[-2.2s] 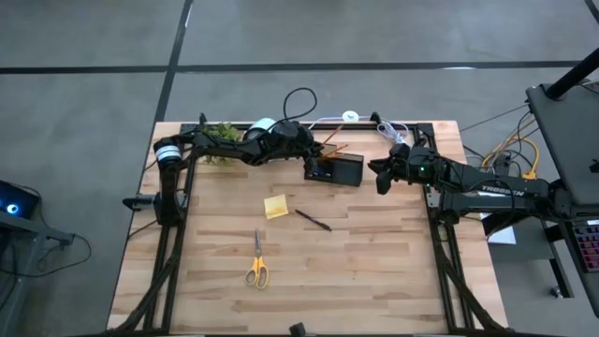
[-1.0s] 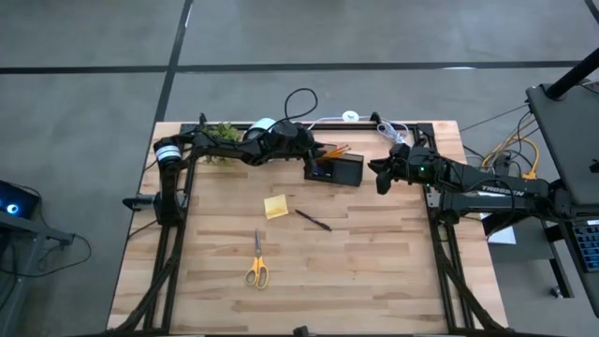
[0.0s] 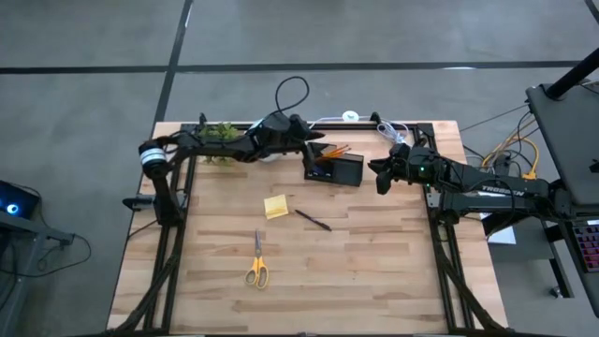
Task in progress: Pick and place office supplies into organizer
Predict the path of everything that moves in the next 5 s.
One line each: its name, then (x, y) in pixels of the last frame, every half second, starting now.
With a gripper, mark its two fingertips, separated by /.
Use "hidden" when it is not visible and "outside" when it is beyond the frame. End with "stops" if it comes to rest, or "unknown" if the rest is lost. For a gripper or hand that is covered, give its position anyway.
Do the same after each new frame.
robot's left gripper: (322, 134)/(325, 141) (319, 138)/(321, 147) (310, 163)/(312, 172) (308, 182)/(311, 185) (302, 221)/(307, 219) (270, 258)/(280, 256) (262, 277)/(273, 276) (259, 279)/(269, 279) stops

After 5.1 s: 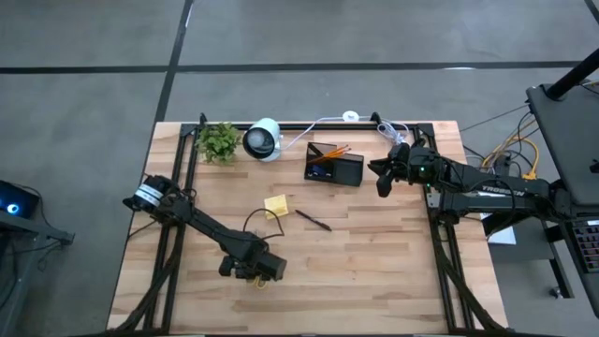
yellow-handled scissors: (257, 263) (257, 263) (259, 261) (268, 248) (282, 220) (292, 206) (299, 203) (304, 209) (308, 214) stops
robot's left gripper: (256, 278)/(266, 279) (258, 279)/(261, 279) (258, 278)/(262, 279) (268, 273)/(271, 273) (287, 243)/(289, 243) (294, 221)/(296, 222) (298, 218)/(300, 219) (304, 227)/(306, 228) stops
robot's right gripper: (367, 165)/(368, 163) (367, 165)/(368, 163) (367, 165)/(368, 163) (367, 165)/(368, 163) (363, 175)/(363, 173) (359, 165)/(360, 158) (347, 186)/(346, 172) (336, 211)/(329, 196) (324, 217)/(316, 207) (319, 217)/(310, 210) (312, 219)/(304, 213)

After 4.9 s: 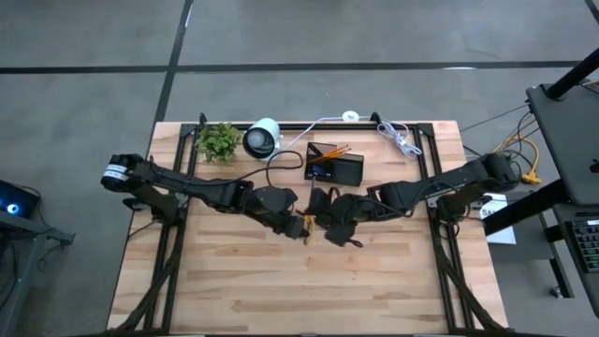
yellow-handled scissors: (310, 217) (311, 218) (313, 219) (315, 219) (317, 212) (320, 198) (317, 174) (317, 145) (323, 124) (320, 124) (318, 128)
robot's left gripper: (307, 231)/(308, 231) (307, 231)/(309, 232) (307, 232)/(309, 232) (307, 231)/(309, 232) (307, 219)/(311, 222) (301, 192)/(303, 196) (281, 158)/(283, 163) (273, 157)/(275, 163) (273, 152)/(276, 158) stops
robot's right gripper: (314, 219)/(305, 213) (310, 220)/(303, 215) (308, 218)/(306, 217) (307, 217)/(307, 217) (310, 210)/(310, 210) (314, 203)/(314, 202) (312, 175)/(312, 174) (308, 147)/(308, 146) (318, 124)/(318, 123) (317, 125)/(317, 124) (313, 127)/(314, 127)

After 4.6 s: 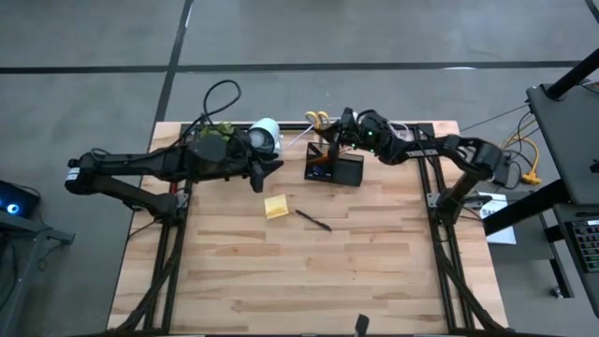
yellow-handled scissors: (319, 125) (317, 128) (318, 134) (318, 136) (318, 140) (317, 143) (317, 144) stops
robot's right gripper: (315, 127)/(316, 126) (313, 128)/(314, 128) (314, 134)/(314, 134) (315, 138)/(316, 136) (315, 141)/(316, 139) (314, 143)/(316, 138) (314, 142)/(317, 135) (325, 134)/(328, 126) (340, 130)/(344, 123) (351, 147)/(353, 139) (350, 166)/(353, 158)

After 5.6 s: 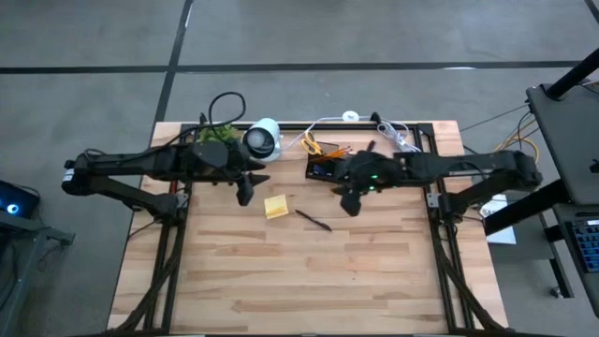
black pen: (314, 220) (314, 220) (314, 220) (314, 220) (314, 219) (317, 218) hidden hidden (317, 129) (324, 124) (323, 125)
robot's right gripper: (333, 189)/(336, 181) (312, 207)/(315, 199) (306, 219)/(308, 212) (308, 224)/(311, 215) (309, 221)/(311, 215) (311, 219)/(311, 218) (311, 214)/(311, 213) (311, 156)/(311, 156) (313, 126)/(314, 126) (325, 122)/(326, 122) (319, 124)/(320, 124)

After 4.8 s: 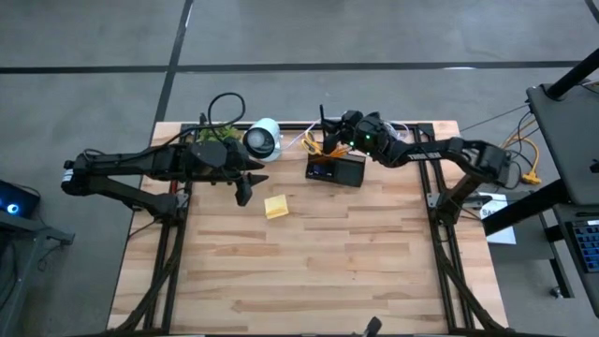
black pen: (323, 123) (323, 130) (323, 134) (323, 138) (325, 145) stops
robot's left gripper: (265, 164)/(268, 173) (265, 164)/(268, 172) (265, 164)/(268, 172) (265, 164)/(268, 172) (265, 164)/(268, 172) (265, 164)/(268, 173) (270, 166)/(273, 174) (287, 193)/(290, 201) (277, 202)/(279, 211) (274, 209)/(276, 217) (274, 211)/(276, 220)
robot's right gripper: (321, 121)/(322, 121) (321, 130)/(321, 130) (320, 133)/(320, 133) (319, 134)/(321, 132) (319, 134)/(321, 131) (321, 137)/(322, 133) (353, 151)/(354, 147) (359, 155)/(360, 151) stops

